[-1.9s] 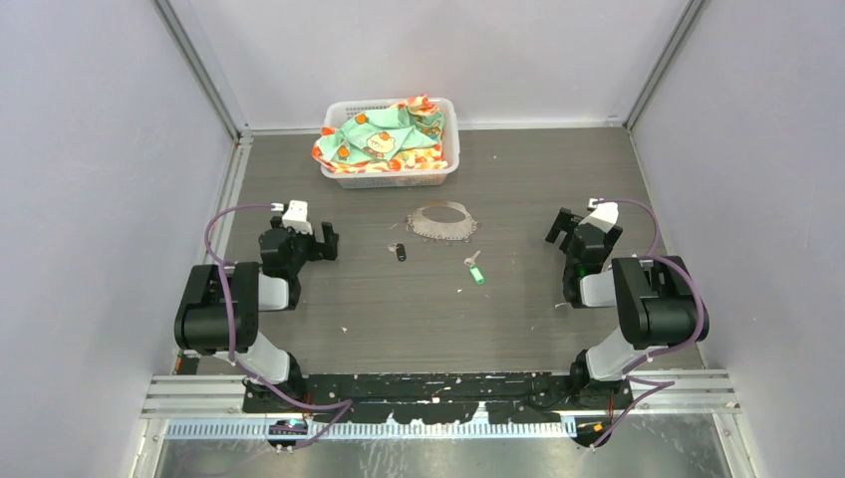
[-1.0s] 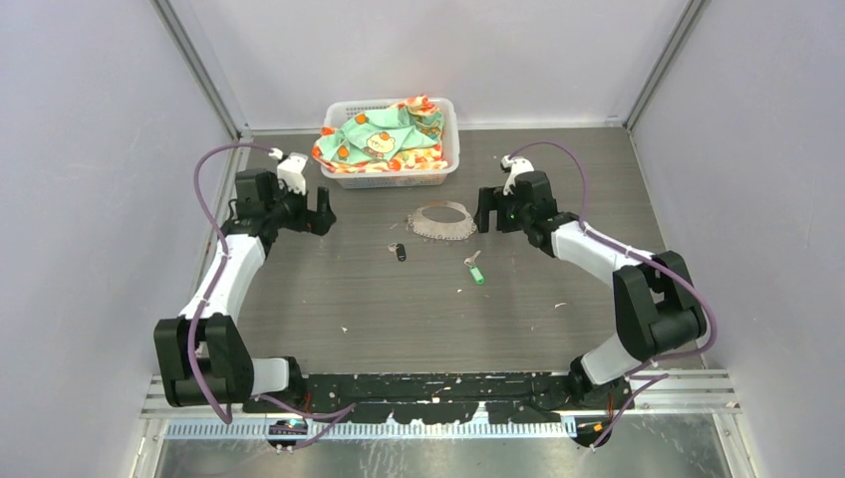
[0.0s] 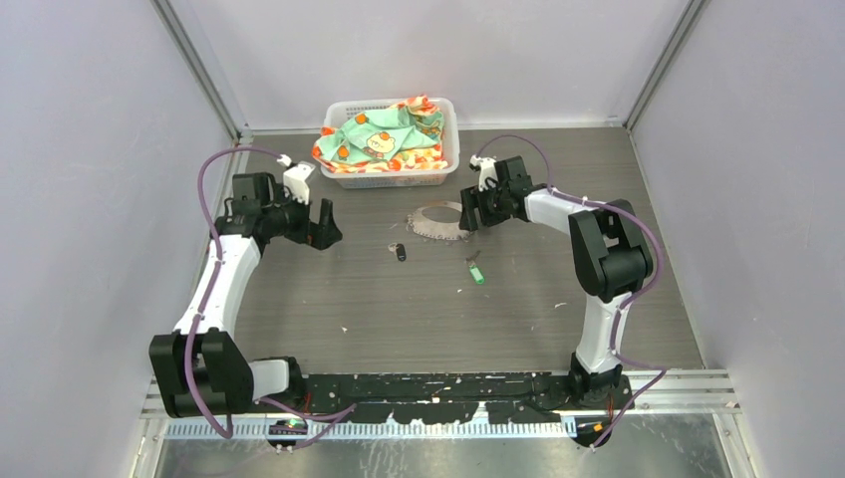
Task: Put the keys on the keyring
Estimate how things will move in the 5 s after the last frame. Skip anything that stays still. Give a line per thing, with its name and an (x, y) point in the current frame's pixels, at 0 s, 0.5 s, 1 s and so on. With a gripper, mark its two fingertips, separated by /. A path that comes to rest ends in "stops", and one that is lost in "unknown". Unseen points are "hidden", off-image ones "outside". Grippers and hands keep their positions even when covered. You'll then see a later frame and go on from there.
robot's left gripper: (311, 223)/(341, 235) (311, 224)/(340, 236) (312, 227)/(340, 239) (312, 230)/(340, 243) (312, 230)/(339, 243) (320, 224)/(344, 246) (328, 228)/(349, 254) stops
robot's right gripper: (461, 228)/(481, 221) (466, 225)/(473, 222) (467, 233)/(479, 229) (471, 231)/(478, 228) (469, 233)/(469, 233) (451, 211)/(451, 211) (460, 242)/(485, 226) (458, 228)/(476, 218) (458, 233)/(471, 226) (464, 232)/(471, 228) (467, 232)/(477, 228)

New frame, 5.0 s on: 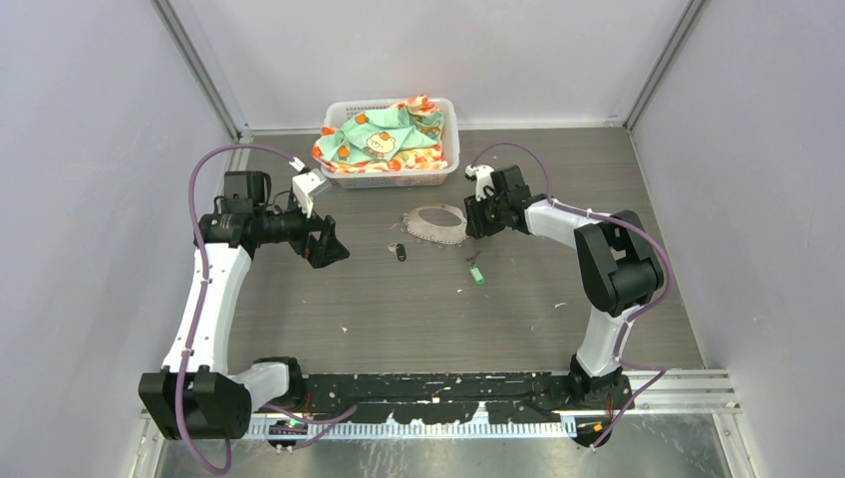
large flat metal keyring plate: (434, 224) (434, 224) (431, 224) (429, 224) (427, 225) (428, 237) (427, 248) (408, 272) (387, 295) (378, 313) (381, 311)
robot's left gripper: (328, 228)/(349, 252) (328, 227)/(349, 252) (328, 230)/(348, 254) (328, 230)/(348, 255) (328, 231)/(348, 255) (346, 238)/(359, 268) (382, 244)/(386, 272) (386, 255)/(388, 279) (387, 267)/(387, 286) (388, 274)/(388, 282) (387, 280)/(387, 281)
robot's right gripper: (467, 233)/(477, 228) (465, 232)/(473, 228) (462, 235)/(470, 230) (462, 235)/(470, 231) (463, 236)/(463, 236) (435, 235)/(435, 235) (424, 251)/(424, 251) (409, 266)/(409, 266) (396, 277)/(396, 276) (393, 279)/(393, 278) (388, 283)/(391, 272)

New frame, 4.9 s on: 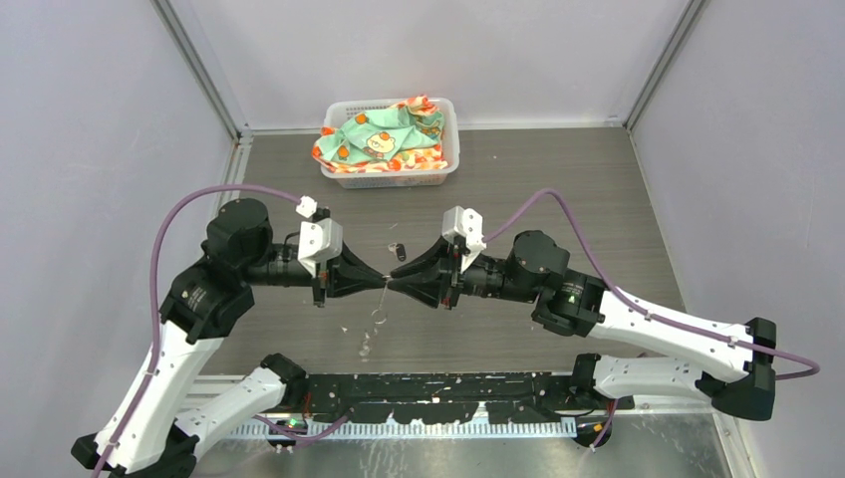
large flat metal keyring plate: (378, 314) (404, 285) (399, 289) (384, 316) (387, 324) (392, 320) (397, 301) (395, 294) (394, 287) (385, 300) (384, 310)
robot's left gripper: (387, 279)/(387, 280) (385, 290)/(385, 291) (385, 292)/(385, 293) (385, 293)/(385, 293) (384, 292)/(384, 294) (373, 282)/(374, 307) (386, 277)/(387, 292) (390, 280)/(389, 289) (388, 279)/(388, 283) (381, 289)/(381, 290) (373, 292)/(373, 293)
robot's right gripper: (388, 283)/(390, 272) (398, 274)/(402, 244) (394, 294)/(395, 273) (384, 294)/(384, 279) (383, 286)/(383, 286) (396, 284)/(396, 284) (396, 270)/(396, 270) (385, 265)/(385, 265) (384, 268)/(384, 268) (388, 290)/(392, 263) (390, 292)/(391, 266)

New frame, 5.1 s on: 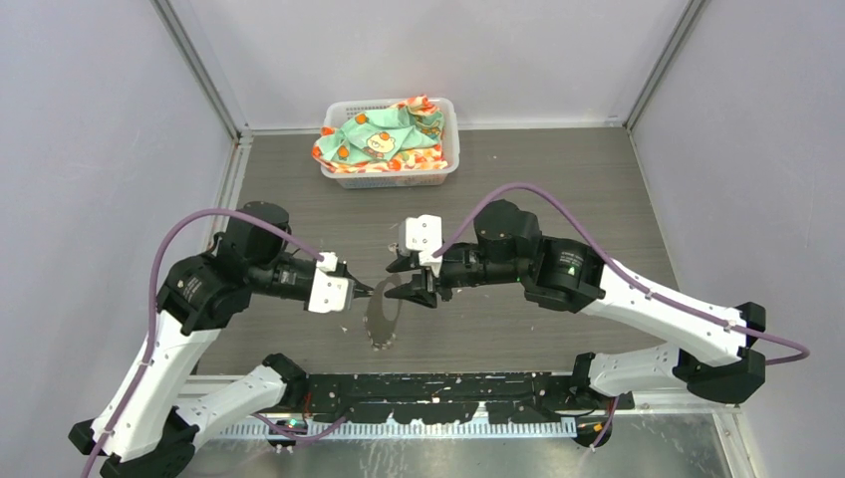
large flat metal keyring plate: (384, 312) (380, 306) (380, 303) (390, 308) (385, 310) (404, 309) (393, 313) (382, 312) (378, 311) (380, 309) (386, 306)
robot's right gripper: (385, 294)/(386, 271) (378, 295)/(377, 281) (372, 285)/(372, 285) (388, 285)/(388, 285) (382, 282)/(382, 281) (377, 287)/(377, 287) (377, 292)/(377, 292) (376, 295)/(376, 293) (398, 295)/(400, 267) (397, 294)/(400, 269) (403, 286)/(408, 266)

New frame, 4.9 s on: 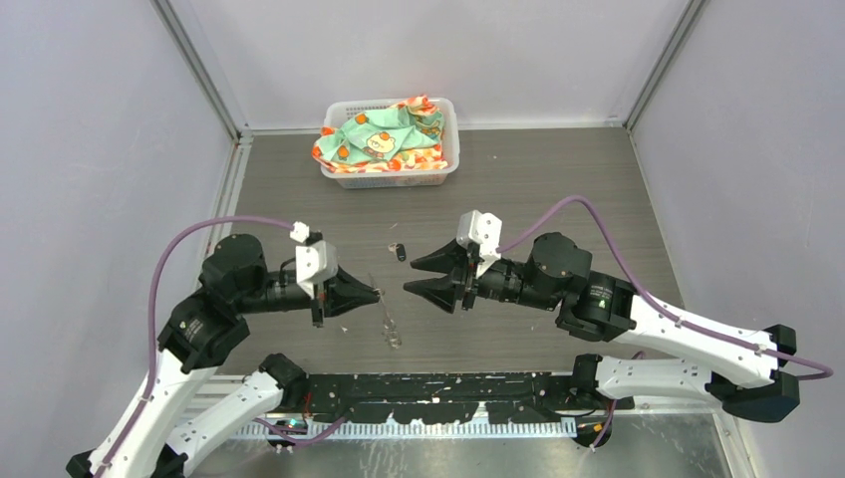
large flat metal keyring plate: (384, 310) (394, 285) (388, 287) (393, 291) (386, 304) (383, 301) (383, 300) (383, 305) (388, 294) (389, 301) (382, 299)
robot's left gripper: (381, 293)/(381, 294) (388, 273)/(388, 273) (382, 271)/(383, 272) (384, 283)/(384, 284) stops
robot's right gripper: (404, 283)/(410, 263) (413, 249)/(429, 228) (470, 240)/(489, 238) (466, 263)/(481, 260) (466, 259)/(472, 258) (461, 263)/(468, 261) (456, 263)/(472, 261) (454, 265)/(466, 266) (455, 266)/(465, 266) (457, 263)/(465, 264) (462, 260)/(465, 261)

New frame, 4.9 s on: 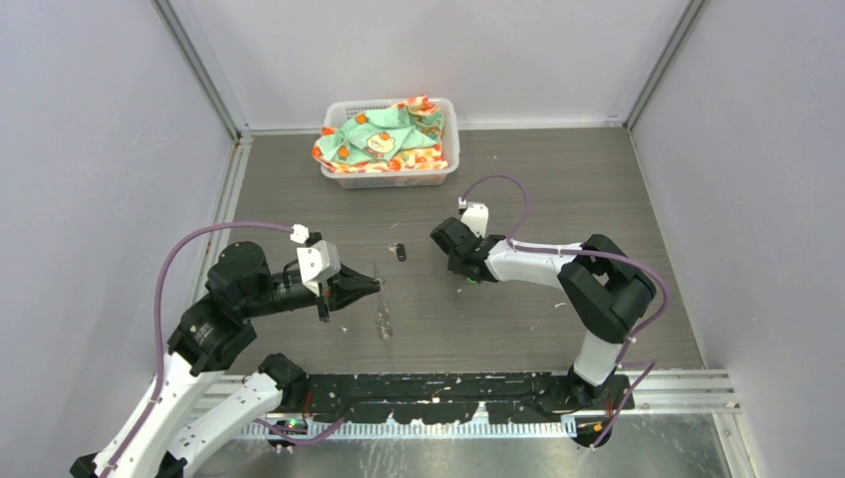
key with green tag: (469, 272) (469, 272) (469, 271) (467, 270) (466, 268) (463, 269) (461, 269) hidden (426, 289) (405, 297) (390, 304)
robot's right gripper: (460, 260)/(465, 261) (465, 261)/(465, 261) (456, 253)/(456, 253) (455, 258)/(475, 253) (455, 264)/(469, 260) (456, 262)/(464, 261) (457, 263)/(460, 263) (457, 265)/(457, 265) (426, 272)/(426, 272) (407, 287)/(407, 287) (388, 287)/(388, 287)

